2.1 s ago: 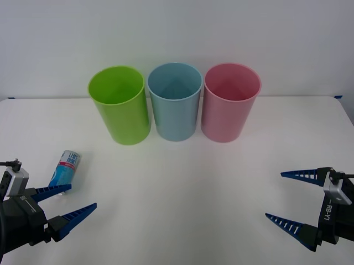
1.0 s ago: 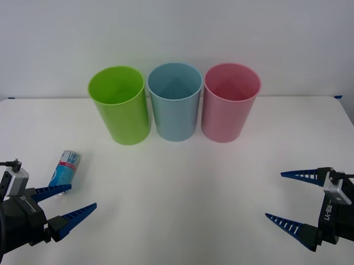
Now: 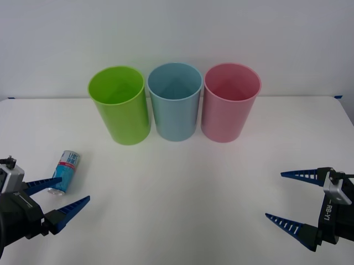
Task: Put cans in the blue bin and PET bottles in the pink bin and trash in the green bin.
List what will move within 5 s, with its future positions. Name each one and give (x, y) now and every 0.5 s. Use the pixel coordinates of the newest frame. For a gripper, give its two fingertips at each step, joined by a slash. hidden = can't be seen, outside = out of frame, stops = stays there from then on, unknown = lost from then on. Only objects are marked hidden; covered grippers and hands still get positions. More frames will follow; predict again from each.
robot's left gripper: (87, 199)/(62, 181) (81, 189)/(52, 179) (65, 182)/(34, 177) (53, 180)/(22, 179) (56, 167)/(25, 164) (60, 166)/(29, 163) (62, 173)/(32, 170) (71, 174)/(42, 173) (74, 175)/(45, 174) (77, 174)/(48, 174) (69, 175)/(56, 174)

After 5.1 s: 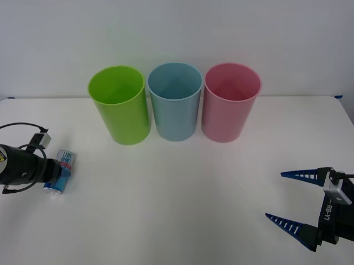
blue soda can: (59, 172) (62, 166) (65, 159) (64, 166) (63, 175) (71, 160) (82, 136) (99, 110) (121, 81) (143, 53) (155, 40)
robot's left gripper: (68, 175)/(58, 175) (66, 174)/(64, 174) (70, 162)/(69, 162) (61, 168)/(59, 167) (67, 179)/(66, 178) (85, 166)/(84, 165) (95, 140)/(94, 139) (99, 111)/(98, 110) (123, 79)/(122, 78) (151, 54)/(150, 53) (162, 39)/(160, 39)

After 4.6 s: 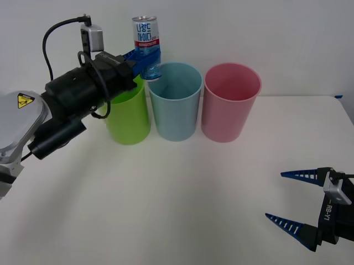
blue soda can: (147, 49) (157, 39) (166, 46) (168, 51) (167, 57) hidden hidden hidden hidden hidden hidden
robot's left gripper: (155, 50)/(154, 49) (164, 40)/(162, 39) (173, 47)/(172, 47) (174, 54)/(173, 53) (174, 59)/(171, 58) (186, 57)/(163, 50) (189, 56)/(162, 47) (187, 31)/(158, 21) (165, 5)/outside (112, 13)/(92, 4) (71, 55)/(54, 38)

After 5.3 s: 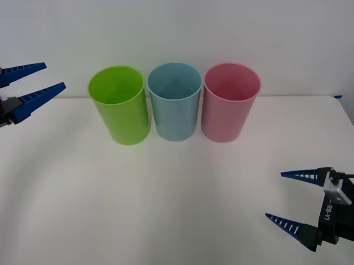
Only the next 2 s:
robot's left gripper: (61, 87)/(43, 67) (62, 139)/(44, 116) (76, 179)/(56, 155) (85, 206)/(64, 183) (89, 219)/(68, 195)

